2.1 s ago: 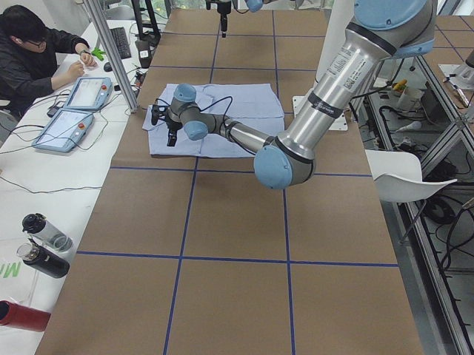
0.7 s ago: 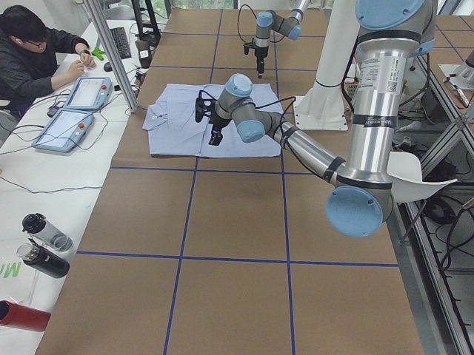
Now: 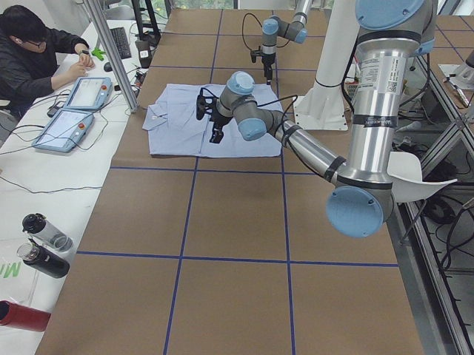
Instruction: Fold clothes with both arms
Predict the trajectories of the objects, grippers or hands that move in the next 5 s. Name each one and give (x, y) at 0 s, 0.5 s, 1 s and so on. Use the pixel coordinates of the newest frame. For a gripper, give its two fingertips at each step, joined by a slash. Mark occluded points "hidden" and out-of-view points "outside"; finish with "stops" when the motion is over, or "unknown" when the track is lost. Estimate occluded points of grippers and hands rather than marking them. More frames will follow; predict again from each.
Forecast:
robot's left gripper: (211, 141)/(211, 122) (211, 142)/(211, 123) (211, 143)/(211, 124) (211, 143)/(211, 124) (211, 143)/(211, 124) (211, 144)/(211, 125) (215, 143)/(215, 125) (252, 139)/(247, 122) (279, 142)/(272, 127) (281, 150)/(273, 137) (280, 154)/(273, 143)
robot's right gripper: (269, 85)/(266, 78) (269, 88)/(267, 81) (268, 89)/(267, 81) (269, 89)/(268, 83) (269, 88)/(268, 85) (268, 86)/(268, 86) (268, 83)/(268, 83) (266, 78)/(266, 78) (265, 75)/(265, 75) stops

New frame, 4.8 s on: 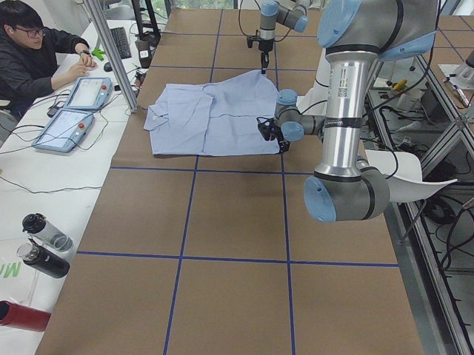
robot's left gripper: (280, 153)/(273, 141) (280, 155)/(273, 145) (279, 154)/(274, 147) (278, 154)/(275, 149) (277, 152)/(276, 150) (277, 146)/(277, 146) (281, 133)/(281, 133) (283, 130)/(283, 130) (283, 131)/(283, 131) (276, 135)/(276, 135) (273, 136)/(273, 136)
robot's right gripper: (264, 74)/(264, 74) (263, 74)/(263, 74) (263, 74)/(263, 74) (262, 73)/(262, 73) (262, 73)/(262, 73) (263, 70)/(262, 70) (269, 68)/(269, 67) (274, 62)/(274, 62) (276, 63)/(276, 63) (269, 65)/(269, 65) (263, 66)/(263, 66)

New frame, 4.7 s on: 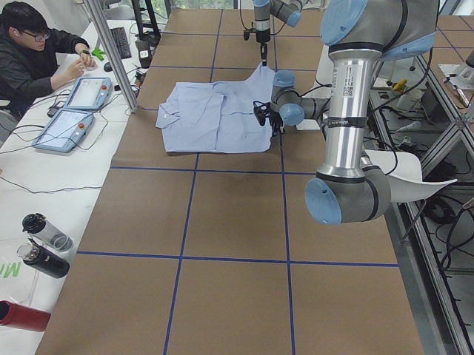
light blue shirt: (219, 115) (219, 115) (219, 115) (218, 115) (218, 115) (217, 115) (213, 115) (209, 115) (204, 116) (200, 117) (199, 117)
robot's left gripper: (274, 136)/(274, 136) (273, 136)/(272, 136) (273, 137)/(273, 137) (273, 138)/(273, 137) (273, 138)/(273, 138) (272, 137)/(272, 136) (266, 131)/(266, 131) (248, 128)/(248, 128) (223, 123)/(223, 123) (203, 126)/(203, 126) (194, 128)/(194, 128)
robot's right gripper: (266, 66)/(266, 66) (262, 66)/(262, 66) (262, 66)/(262, 66) (262, 66)/(262, 66) (261, 65)/(261, 65) (260, 65)/(260, 65) (252, 64)/(252, 64) (239, 62)/(239, 62) (223, 57)/(223, 57) (207, 59)/(207, 59) (198, 63)/(198, 63)

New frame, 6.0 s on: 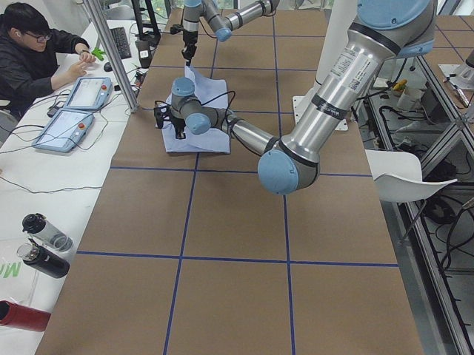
light blue shirt: (197, 116) (197, 116) (197, 116) (197, 117) (196, 118) (196, 118) (196, 118) (196, 118) (209, 111) (223, 102) (237, 95)
robot's left gripper: (178, 138)/(178, 138) (177, 138)/(177, 138) (178, 137)/(177, 135) (179, 143)/(176, 130) (180, 141)/(176, 125) (180, 139)/(177, 122) (180, 138)/(177, 122) (181, 136)/(177, 120) (181, 134)/(177, 118) (182, 131)/(179, 114) (183, 128)/(180, 111)
robot's right gripper: (189, 66)/(189, 66) (188, 68)/(188, 68) (190, 70)/(190, 69) (188, 69)/(193, 65) (202, 73)/(208, 68) (214, 82)/(219, 76) (218, 84)/(221, 80) (220, 84)/(221, 82) (225, 80)/(225, 80) (245, 69)/(245, 69) (279, 61)/(279, 61)

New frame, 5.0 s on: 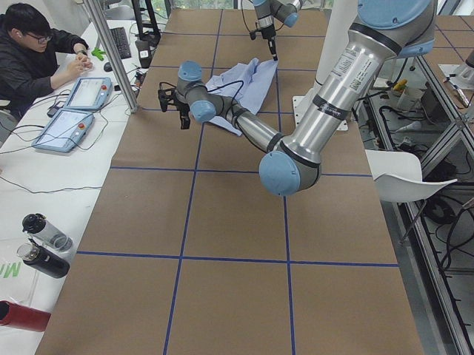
light blue shirt: (236, 95) (252, 93) (258, 92) stops
robot's left gripper: (183, 129)/(180, 112) (187, 126)/(183, 109) (204, 121)/(201, 104) (235, 116)/(230, 100) (255, 122)/(248, 109) (258, 129)/(252, 116) (256, 130)/(249, 118) stops
robot's right gripper: (276, 61)/(276, 61) (300, 59)/(300, 59) (284, 58)/(285, 56) (250, 44)/(254, 44) (241, 39)/(244, 40) stops

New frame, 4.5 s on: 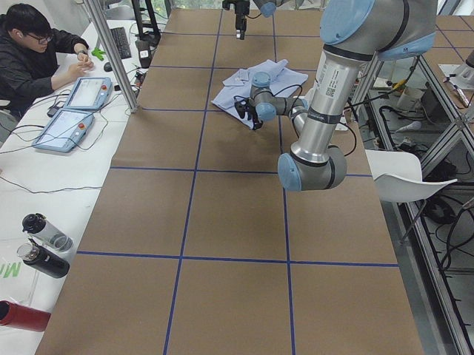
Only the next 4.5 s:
light blue shirt: (258, 92) (258, 92) (257, 93) (252, 96) (246, 100) (239, 103) (230, 106) (227, 106) stops
robot's left gripper: (254, 130)/(250, 120) (254, 130)/(250, 121) (252, 126)/(251, 123) (246, 122)/(246, 122) (223, 128)/(223, 127) (200, 130)/(200, 129) (181, 123)/(181, 123) (176, 120)/(176, 120) (174, 120)/(174, 120) (173, 119)/(173, 118)

